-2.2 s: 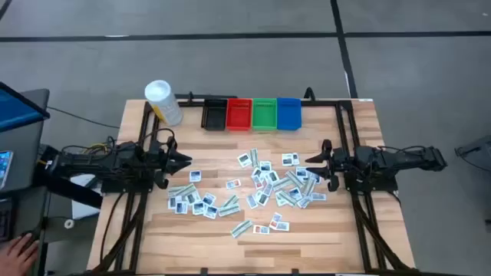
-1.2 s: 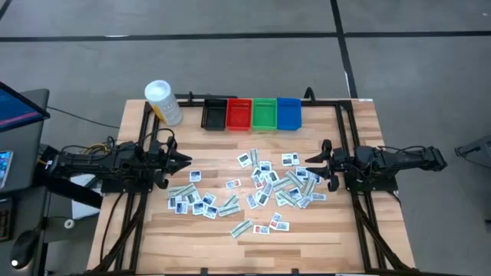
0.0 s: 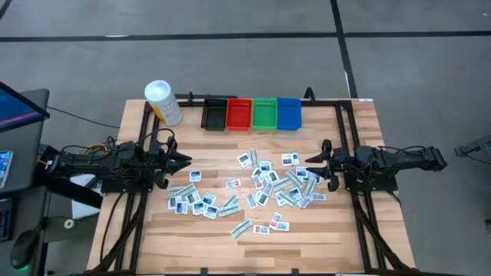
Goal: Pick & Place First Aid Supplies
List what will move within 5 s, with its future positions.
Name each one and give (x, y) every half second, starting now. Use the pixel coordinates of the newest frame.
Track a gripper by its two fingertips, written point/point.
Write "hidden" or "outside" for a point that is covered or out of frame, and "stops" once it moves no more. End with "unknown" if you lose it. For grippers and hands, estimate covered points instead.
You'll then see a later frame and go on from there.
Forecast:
robot's left gripper: (192, 159)/(191, 163) (191, 155)/(190, 159) (184, 136)/(184, 139) (178, 129)/(178, 131) (180, 125)/(180, 128) (192, 116)/(193, 118) (223, 127)/(223, 130) (224, 141)/(225, 144) (225, 156)/(225, 159) stops
robot's right gripper: (306, 168)/(305, 161) (306, 168)/(305, 161) (306, 168)/(305, 161) (307, 164)/(306, 157) (317, 140)/(318, 133) (317, 126)/(319, 122) (299, 142)/(302, 137) (296, 155)/(298, 149) (300, 170)/(303, 165) (309, 181)/(312, 176) (312, 181)/(316, 177)

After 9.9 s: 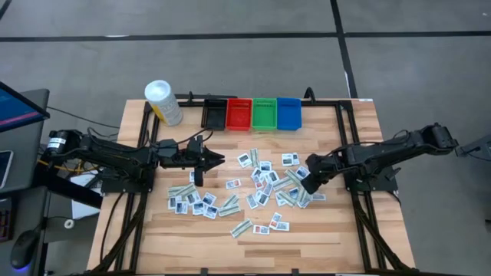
robot's right gripper: (308, 184)/(308, 184) (303, 182)/(303, 182) (299, 181)/(299, 181) (296, 189)/(296, 180) (297, 196)/(294, 186) (297, 202)/(294, 193) (298, 200)/(296, 195) (299, 197)/(298, 196) (299, 196)/(298, 196) (298, 188)/(298, 188) (290, 166)/(290, 166)

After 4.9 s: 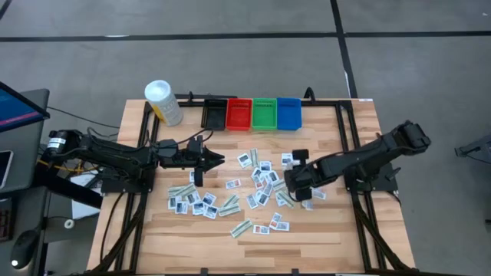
robot's left gripper: (225, 158)/(225, 161) (225, 154)/(225, 158) (223, 139)/(223, 142) (220, 131)/(222, 134) (220, 129)/(221, 132) (220, 131)/(221, 134) (220, 131)/(221, 133) (220, 131)/(221, 133) (222, 139)/(223, 142) (224, 150)/(225, 153) (224, 154)/(225, 157)
robot's right gripper: (292, 173)/(292, 173) (281, 145)/(281, 145) (280, 121)/(280, 121) (288, 111)/(288, 111) (285, 114)/(285, 114) (284, 117)/(286, 110) (276, 128)/(278, 118) (270, 145)/(269, 135) (271, 155)/(270, 145) (281, 171)/(280, 161) (292, 180)/(292, 171)

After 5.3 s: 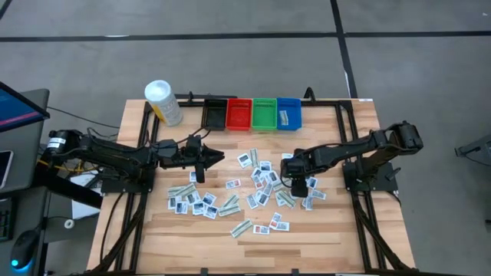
robot's right gripper: (293, 181)/(294, 172) (295, 180)/(296, 171) (295, 178)/(296, 173) (296, 176)/(297, 173) (291, 174)/(291, 171) (276, 152)/(277, 149) (282, 119)/(283, 115) (289, 106)/(291, 103) (289, 112)/(291, 109) stops

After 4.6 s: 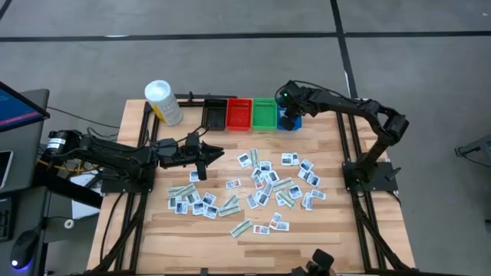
robot's right gripper: (289, 112)/(291, 109) (288, 115)/(293, 107) (286, 115)/(291, 108) (266, 133)/(267, 125) (257, 152)/(256, 144) (256, 164)/(254, 158) (258, 170)/(256, 165) stops

